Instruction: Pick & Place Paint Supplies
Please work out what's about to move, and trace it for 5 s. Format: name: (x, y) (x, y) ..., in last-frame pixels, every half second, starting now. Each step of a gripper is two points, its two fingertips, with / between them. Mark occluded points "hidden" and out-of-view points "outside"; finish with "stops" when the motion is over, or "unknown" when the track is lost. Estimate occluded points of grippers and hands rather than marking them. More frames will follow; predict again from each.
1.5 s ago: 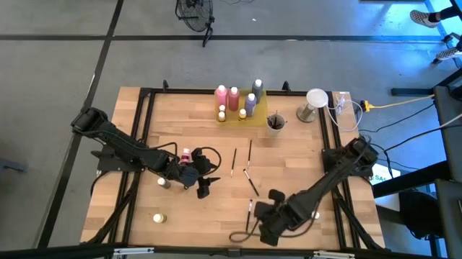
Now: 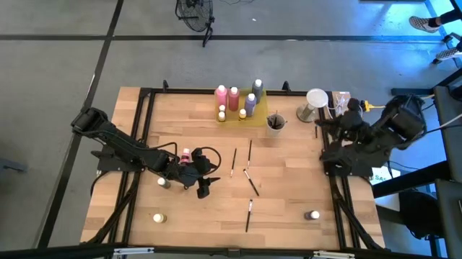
black paintbrush: (316, 128) (299, 131) (282, 133) (279, 127) (276, 121) stops
robot's left gripper: (218, 168)/(220, 178) (218, 168)/(220, 178) (218, 168)/(220, 178) (218, 168)/(220, 178) (218, 168)/(220, 178) (218, 168)/(220, 178) (218, 168)/(220, 178) (218, 168)/(220, 178) (218, 154)/(221, 165) (212, 160)/(214, 170) (187, 145)/(194, 152)
robot's right gripper: (315, 122)/(315, 122) (288, 154)/(288, 154) (289, 132)/(289, 132) (286, 113)/(286, 113) (281, 110)/(281, 110) (276, 114)/(277, 113) (273, 115)/(280, 109) (279, 160)/(272, 146) (277, 178)/(270, 165) (274, 183)/(268, 171) (272, 179)/(266, 167)

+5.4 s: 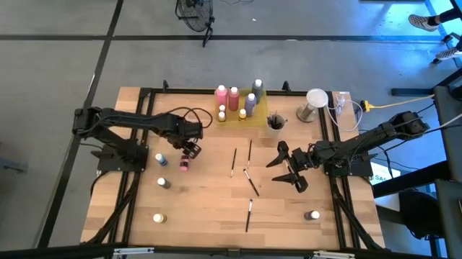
small pink paint bottle: (185, 160) (185, 160) (185, 160) (183, 160) (182, 161) (181, 161) (180, 162) hidden hidden (222, 137) (225, 150)
robot's left gripper: (182, 145)/(189, 150) (183, 145)/(191, 150) (181, 148)/(190, 153) (180, 151)/(188, 155) (180, 153)/(187, 158) (182, 153)/(188, 157) (184, 153)/(188, 156) (197, 145)/(201, 149) (216, 131)/(219, 135) (224, 118)/(227, 123) (232, 149)/(230, 155)

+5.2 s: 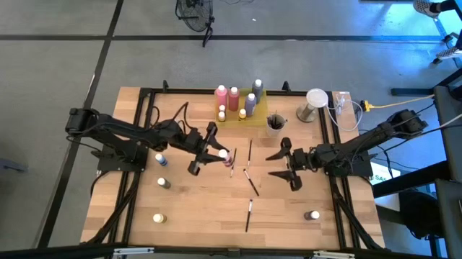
small pink paint bottle: (226, 158) (234, 161) (235, 165) (233, 168) (234, 166) (234, 161) (235, 158) (235, 158) (232, 159) stops
robot's left gripper: (229, 152)/(226, 159) (239, 159)/(237, 165) (239, 161)/(237, 167) (239, 163)/(237, 170) (239, 162)/(238, 169) (239, 156)/(239, 163) (240, 151)/(239, 158) (238, 151)/(238, 158) (237, 153)/(237, 160) (237, 154)/(237, 161) (232, 151)/(233, 163)
robot's right gripper: (268, 174)/(266, 160) (249, 170)/(249, 156) (240, 167)/(242, 153) (237, 171)/(239, 158) (244, 169)/(248, 153) (238, 166)/(241, 150) (231, 169)/(234, 152) (226, 171)/(228, 156) (226, 170)/(228, 157) stops

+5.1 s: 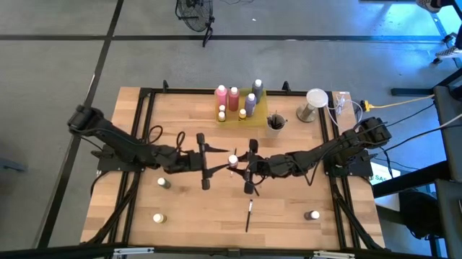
robot's left gripper: (229, 151)/(231, 163) (228, 152)/(230, 165) (228, 156)/(229, 169) (229, 152)/(230, 171) (234, 150)/(234, 169) (236, 149)/(236, 167) (236, 153)/(236, 163) (236, 154)/(236, 161) (235, 159)/(235, 166) (233, 163)/(232, 170) (232, 163)/(231, 170)
robot's right gripper: (227, 167)/(228, 160) (227, 167)/(228, 160) (227, 167)/(228, 160) (227, 167)/(228, 160) (227, 166)/(228, 159) (227, 167)/(228, 159) (227, 167)/(229, 159) (240, 170)/(243, 158) (252, 164)/(255, 151) (241, 170)/(242, 157) (233, 169)/(233, 157)

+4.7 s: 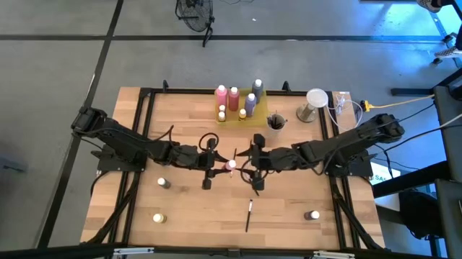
small pink paint bottle: (229, 165) (229, 164) (229, 163) (229, 162) (228, 162) (229, 163) (249, 144) (261, 120) (263, 102) (262, 99) (261, 98)
robot's left gripper: (232, 163)/(231, 170) (232, 163)/(231, 169) (232, 160)/(232, 167) (232, 160)/(232, 167) (232, 160)/(232, 167) (232, 158)/(232, 168) (230, 151)/(230, 163) (226, 151)/(228, 162) (224, 152)/(225, 164) stops
robot's right gripper: (235, 169)/(236, 156) (232, 170)/(232, 157) (230, 167)/(230, 155) (229, 166)/(229, 155) (229, 164)/(228, 158) (229, 164)/(229, 158) (241, 151)/(243, 145) (261, 114)/(264, 110) (258, 99)/(262, 96) (262, 94)/(267, 91) (258, 95)/(262, 93)

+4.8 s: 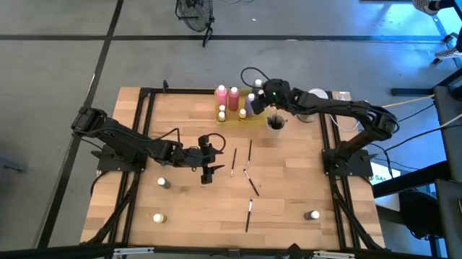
small pink paint bottle: (261, 97) (261, 99) (261, 101) (260, 103) (260, 105) stops
robot's right gripper: (258, 94)/(262, 92) (258, 98)/(262, 95) (258, 100)/(262, 98) (259, 101)/(263, 99) (257, 103)/(261, 101) (257, 103)/(261, 101) (255, 106)/(262, 102) (254, 103)/(263, 99) (262, 100)/(271, 96) (258, 127)/(260, 119) (267, 169)/(262, 159)

